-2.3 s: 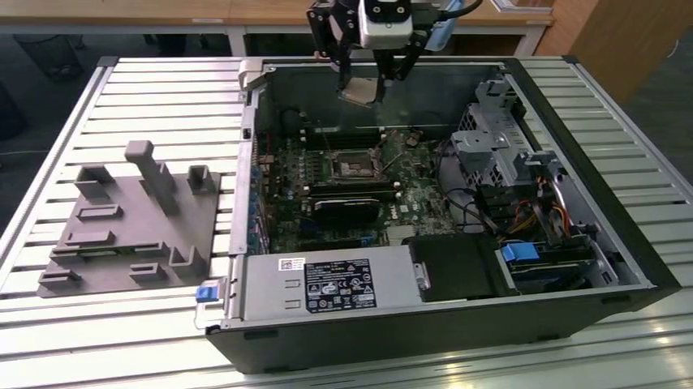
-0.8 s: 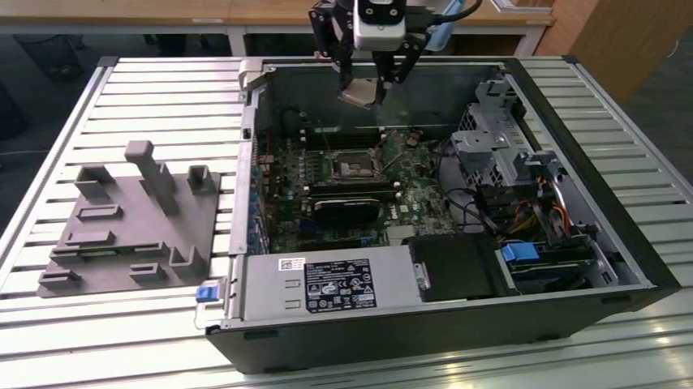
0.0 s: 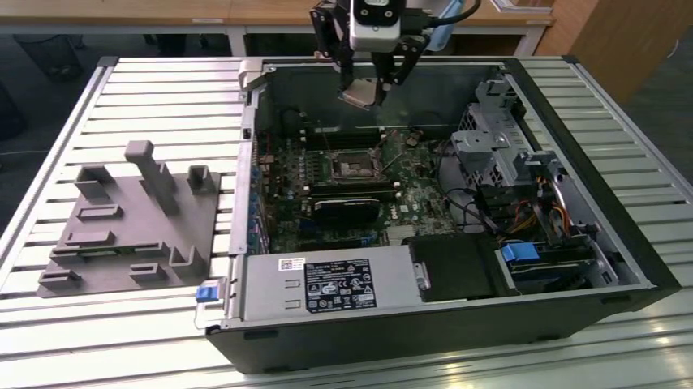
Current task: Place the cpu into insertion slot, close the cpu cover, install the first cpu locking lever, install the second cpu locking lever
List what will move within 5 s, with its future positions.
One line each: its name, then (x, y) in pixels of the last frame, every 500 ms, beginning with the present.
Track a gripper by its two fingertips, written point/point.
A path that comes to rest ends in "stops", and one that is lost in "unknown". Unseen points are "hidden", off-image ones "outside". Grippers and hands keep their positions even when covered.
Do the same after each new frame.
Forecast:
silver cpu chip: (361, 94) (361, 95) (361, 97) (362, 98) (362, 100) (362, 102) (362, 104) (362, 106) (362, 107) stops
gripper: (376, 114)/(348, 102) (376, 115)/(349, 102) (376, 118)/(351, 103) (376, 121)/(352, 105) (375, 124)/(354, 107) (375, 125)/(355, 107) (374, 127)/(357, 108) (373, 129)/(358, 109) (373, 131)/(359, 110) stops

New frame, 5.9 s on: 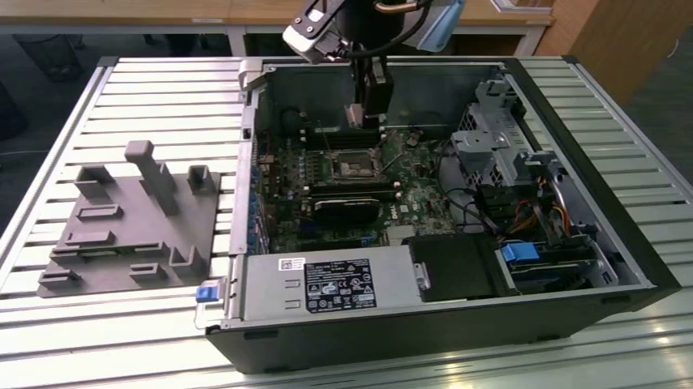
silver cpu chip: (362, 116) (361, 120) (361, 123) (361, 125) stops

